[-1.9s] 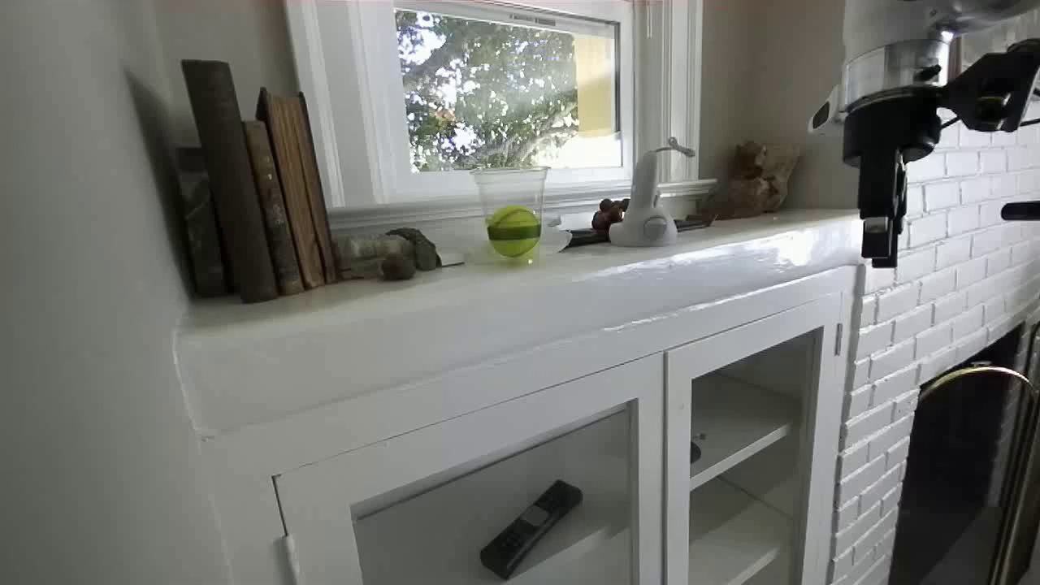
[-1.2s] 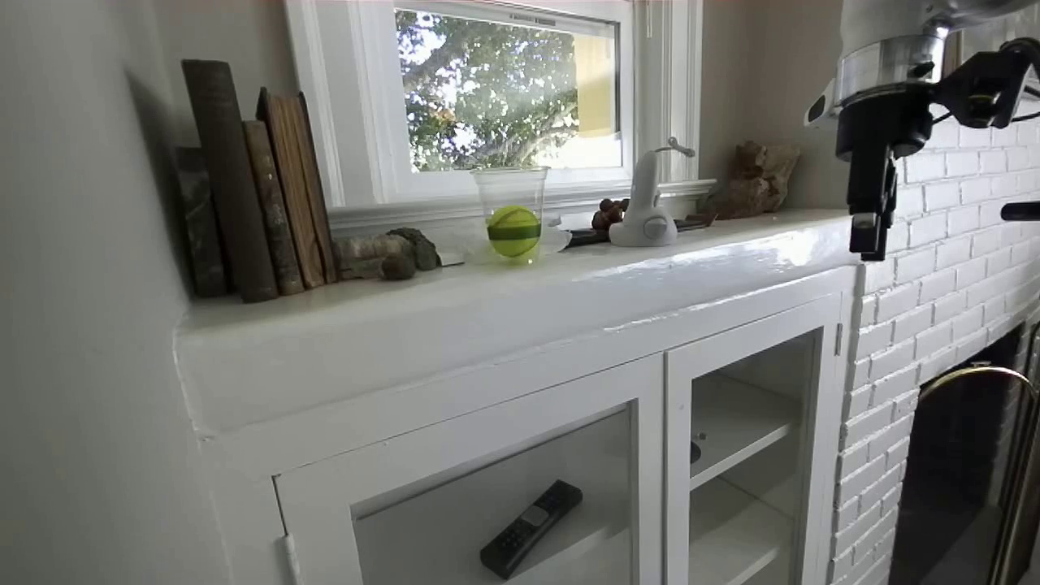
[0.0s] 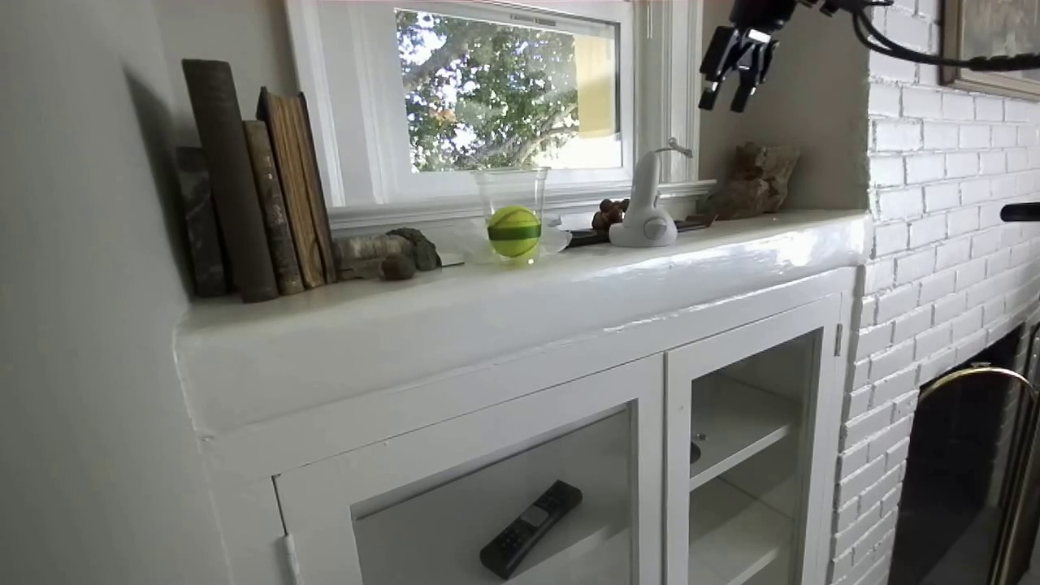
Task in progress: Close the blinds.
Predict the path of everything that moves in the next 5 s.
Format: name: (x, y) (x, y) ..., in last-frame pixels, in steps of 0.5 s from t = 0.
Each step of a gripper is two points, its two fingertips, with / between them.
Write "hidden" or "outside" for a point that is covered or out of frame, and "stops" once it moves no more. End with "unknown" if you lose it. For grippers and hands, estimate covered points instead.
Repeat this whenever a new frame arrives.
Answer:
gripper: (736, 114)/(707, 112) (683, 96)/(650, 96) (661, 60)/(627, 60) (653, 21)/(618, 18) (649, 19)/(614, 16) (649, 18)/(614, 15) (646, 16)/(613, 15) (625, 17)/(610, 16) (619, 13)/(618, 13) (613, 14)/(612, 14) (585, 4)/(584, 4)

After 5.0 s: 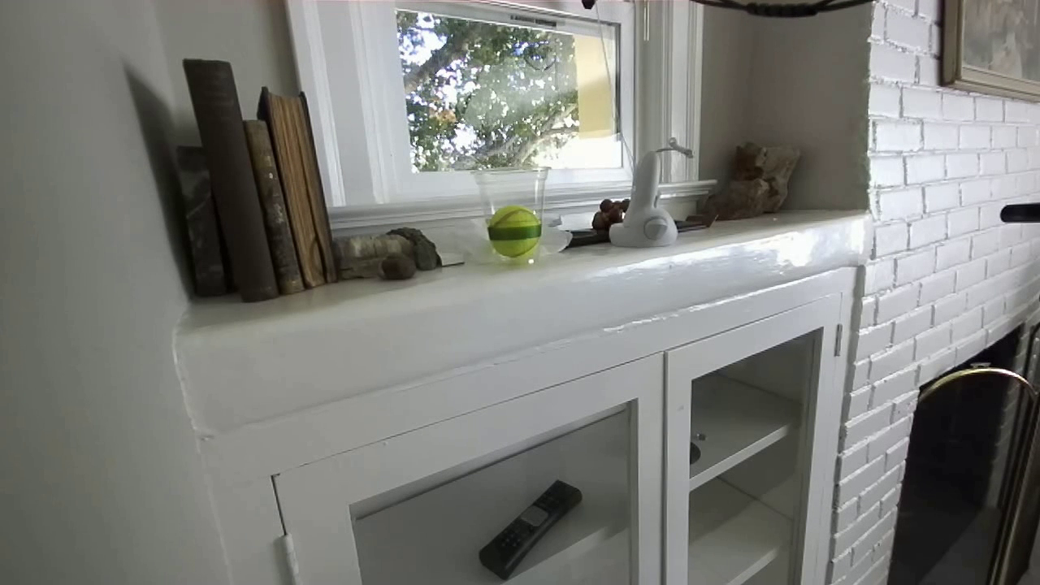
white slatted window blinds: hidden hidden hidden (624, 3) (587, 8) (559, 12) (542, 16) stops
thin pull cord with tassels: (614, 98) (596, 100) (595, 101) (608, 103) (602, 105) (637, 97) (611, 93) stops
gripper: (585, 4)/(584, 4) (539, 9)/(538, 9) (557, 1)/(556, 1) outside outside outside outside outside outside outside outside

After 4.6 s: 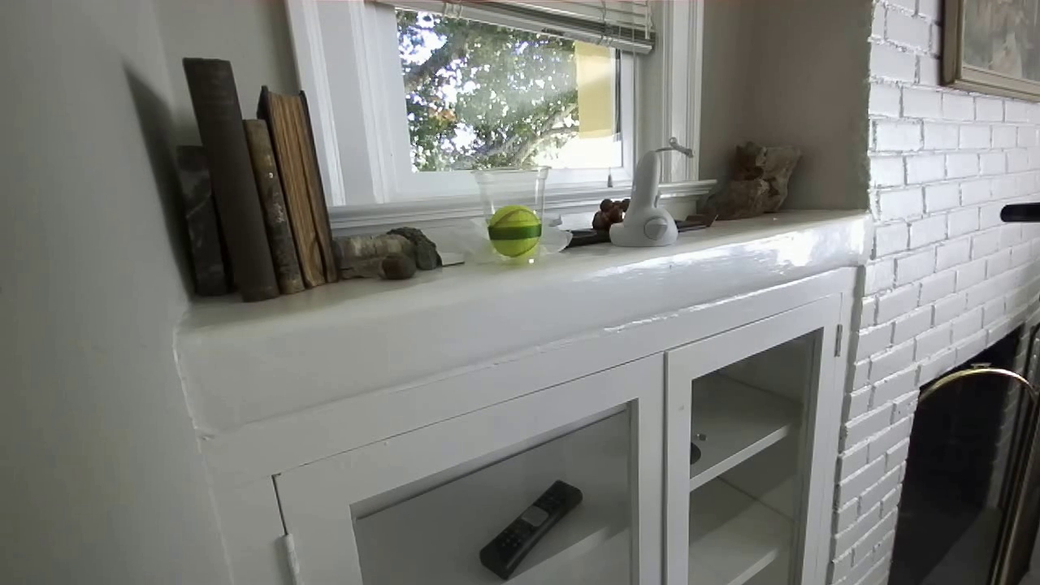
thin pull cord with tassels: (608, 93) (608, 93) (608, 93) (608, 93) (608, 93) (608, 93) (608, 93) (608, 93) (611, 93) (609, 93) (580, 90)
gripper: outside outside (674, 36)/(638, 39) (679, 86)/(643, 92) (679, 95)/(643, 103) (659, 93)/(624, 101) (641, 97)/(614, 103) (626, 100)/(613, 104) (616, 102)/(615, 102) (611, 99)/(610, 99) (571, 84)/(570, 84)

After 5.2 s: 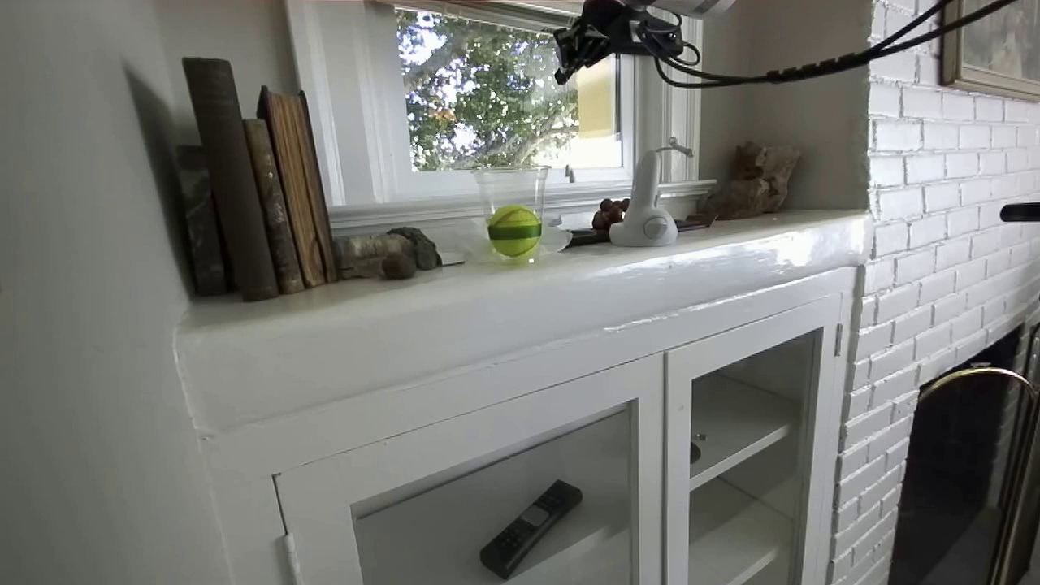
white slatted window blinds: (540, 15) (540, 15) (527, 25) (517, 41) (517, 52) (518, 57) (518, 62) (518, 63) (518, 62) (518, 62) (518, 73)
thin pull cord with tassels: (564, 88) (549, 85) (562, 79) (583, 70) (596, 61) (602, 54) (608, 48) (601, 45) (585, 45) (569, 44) (577, 34)
gripper: (559, 81)/(558, 81) (540, 75)/(539, 75) (554, 66)/(553, 66) (578, 37)/(577, 37) (593, 13)/(592, 13) outside outside outside outside outside outside

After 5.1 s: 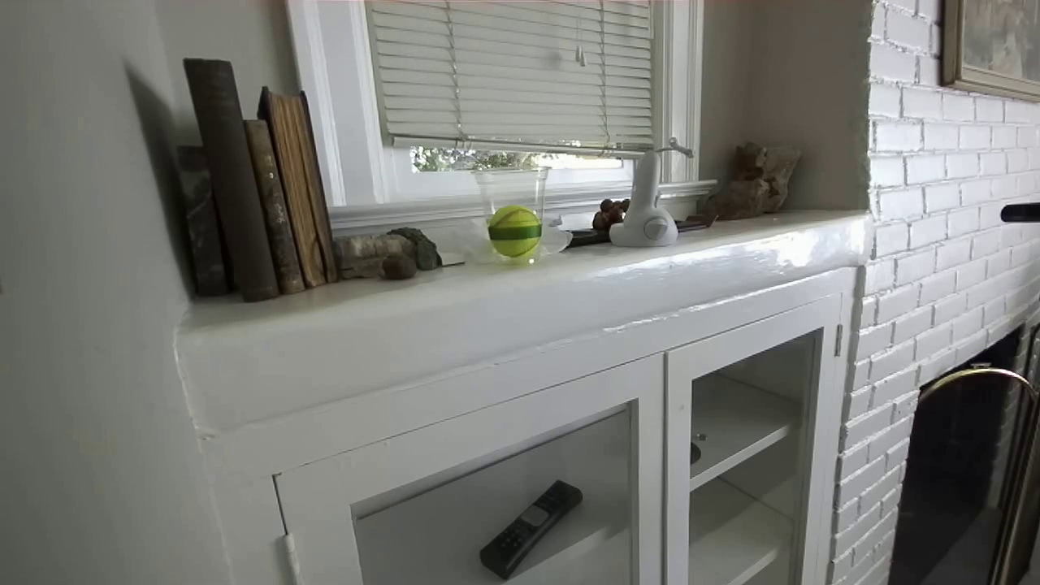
white slatted window blinds: (518, 75) (518, 79) (518, 81) (518, 80) (518, 77) (518, 80) (518, 91) stops
thin pull cord with tassels: (579, 33) (593, 28) (600, 25) (585, 28) (569, 28) (569, 24) (581, 15) (597, 14) (617, 20) (632, 25) (628, 25)

